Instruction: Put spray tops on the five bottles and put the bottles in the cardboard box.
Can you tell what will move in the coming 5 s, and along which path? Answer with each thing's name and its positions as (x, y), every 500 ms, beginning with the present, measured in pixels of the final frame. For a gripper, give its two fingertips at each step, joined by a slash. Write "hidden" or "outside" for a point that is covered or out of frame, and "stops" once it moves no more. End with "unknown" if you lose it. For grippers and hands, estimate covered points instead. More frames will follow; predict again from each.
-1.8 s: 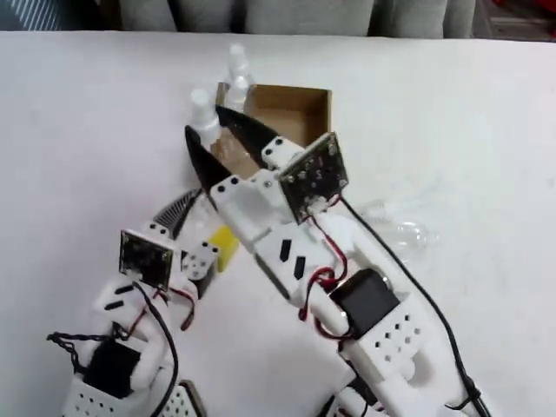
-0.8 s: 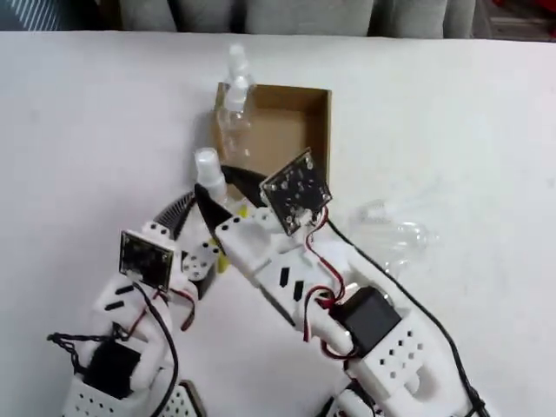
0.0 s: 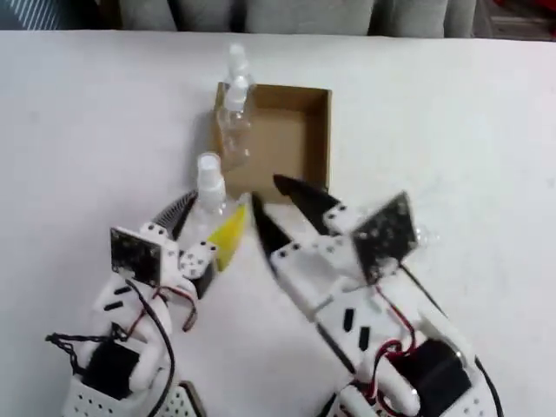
clear bottle with spray top: (213, 203) (207, 169) (228, 153) (239, 152) (231, 166) (214, 147) (209, 131) (218, 133) (225, 138) (228, 146) (228, 149)
left gripper: (198, 189)/(245, 203) (186, 162)/(237, 173) (209, 144)/(261, 152) (219, 141)/(273, 148) (206, 152)/(265, 157) (185, 130)/(242, 130) (187, 113)/(232, 114) (199, 116)/(240, 118) (209, 122)/(249, 125) (211, 134)/(249, 139) (213, 136)/(251, 142)
right gripper: (253, 193)/(274, 175) (264, 210)/(273, 208) (244, 221)/(254, 215) (234, 229)/(245, 219) (237, 230)/(248, 220) (244, 225)/(251, 221) (271, 214)/(278, 210) stops

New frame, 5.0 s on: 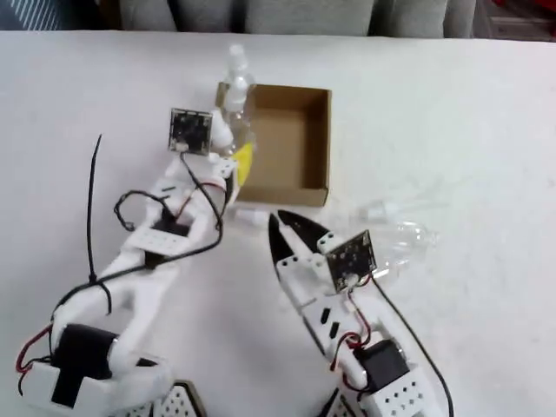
left gripper: (213, 136)/(251, 142) (215, 139)/(253, 146) (215, 140)/(254, 147) (216, 141)/(254, 149) (216, 143)/(254, 152) (202, 142)/(255, 159) (194, 143)/(255, 163) (183, 155)/(250, 172) (172, 190)/(244, 202) (174, 207)/(217, 214) (178, 216)/(191, 218)
right gripper: (271, 214)/(278, 210) (271, 214)/(278, 210) (271, 214)/(278, 210) (271, 214)/(278, 210) (271, 214)/(278, 210) (271, 214)/(278, 210) (271, 214)/(278, 210) (272, 213)/(279, 210) (284, 216)/(291, 213) (337, 221)/(347, 218) (386, 228)/(401, 226)

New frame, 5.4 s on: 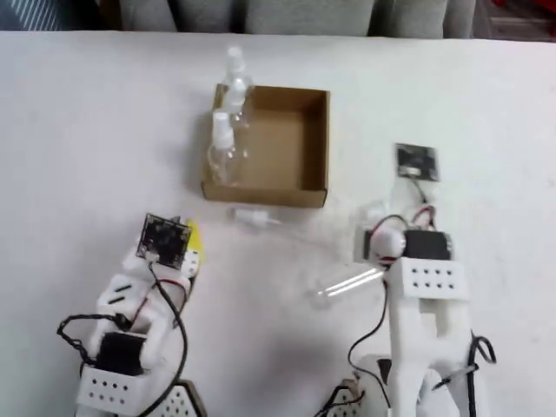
white spray top with tube: (273, 225) (273, 225) (273, 225) (273, 225) (273, 225) (273, 223) (266, 232) (263, 235) (261, 236) stops
clear open bottle: (392, 237) (392, 237) (385, 228) (365, 228) (345, 228) (350, 220) (375, 207) (382, 208) (384, 212) (385, 216) (386, 217)
white spray top with tube: (394, 208) (394, 208) (394, 208) (392, 210) (391, 212) (391, 212) (391, 209) (390, 204) (389, 199) (388, 193) (387, 192)
left gripper: (179, 216)/(192, 219) (185, 229)/(197, 234) (191, 243)/(202, 248) (193, 250)/(204, 256) (194, 257)/(206, 263) (195, 258)/(207, 264) (195, 259)/(207, 266) (205, 251)/(217, 257) (217, 242)/(231, 245) (229, 233)/(244, 233) (234, 220)/(252, 217)
right gripper: (375, 236)/(398, 235) (341, 248)/(369, 236) (323, 245)/(358, 228) (313, 252)/(347, 234) (302, 259)/(337, 239) (318, 252)/(351, 233) (315, 253)/(350, 234) (323, 251)/(358, 234) (333, 247)/(369, 234) (344, 244)/(380, 233) (346, 243)/(382, 233)

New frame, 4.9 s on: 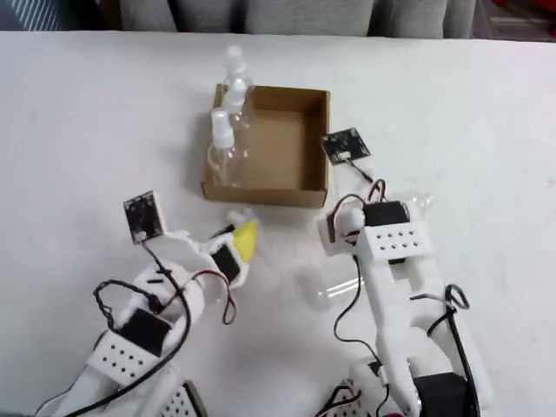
white spray top with tube: (258, 238) (258, 238) (258, 238) (258, 238) (258, 238) (257, 242) hidden hidden (200, 278) (198, 278) (195, 279)
left gripper: (236, 223)/(255, 220) (225, 207)/(241, 204) (226, 208)/(243, 202) (225, 216)/(249, 205) (224, 222)/(253, 206) (228, 232)/(256, 218) (206, 246)/(238, 246) (198, 251)/(232, 254) (196, 253)/(231, 258) (196, 253)/(229, 258) (197, 253)/(226, 257)

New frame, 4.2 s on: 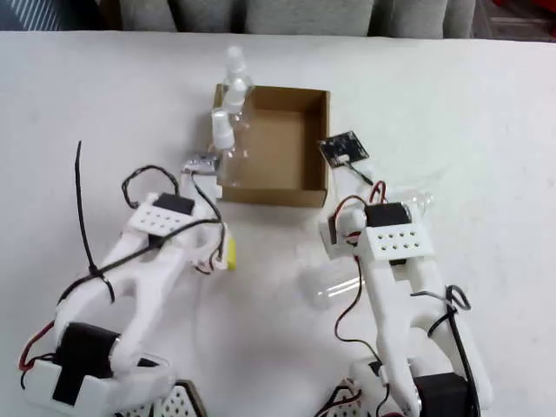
white spray top with tube: (200, 278) (197, 279) (193, 279) (190, 280) stops
clear open bottle: (358, 280) (358, 280) (358, 280) (358, 280) (358, 280) (356, 279) (353, 278) (342, 269) (339, 268) (336, 266) (334, 266)
left gripper: (195, 254)/(231, 259) (196, 253)/(228, 258) (198, 253)/(224, 257) (200, 252)/(221, 255) stops
right gripper: (347, 246)/(384, 235) (347, 246)/(384, 235) (347, 246)/(384, 235) (347, 246)/(384, 235) (378, 255)/(415, 248) (398, 283)/(435, 280) (391, 280)/(429, 276) (381, 247)/(419, 245) (364, 243)/(403, 245) (348, 240)/(388, 245) (338, 242)/(376, 248)

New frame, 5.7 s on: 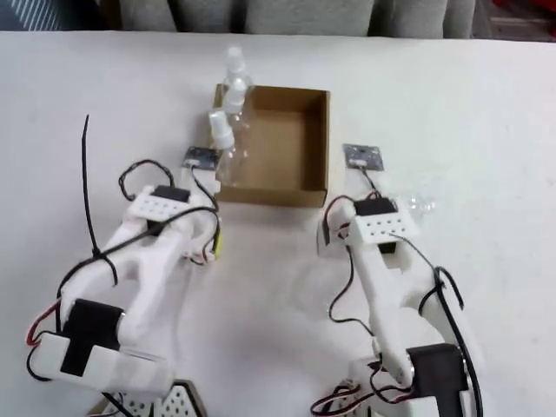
right gripper: (334, 255)/(367, 257) (402, 263)/(432, 259) (432, 266)/(462, 265) (462, 269)/(492, 271) (459, 271)/(489, 275) (456, 274)/(486, 280) (452, 276)/(481, 283) (446, 275)/(476, 282) (443, 276)/(472, 281) (441, 280)/(471, 283) (439, 284)/(469, 285)

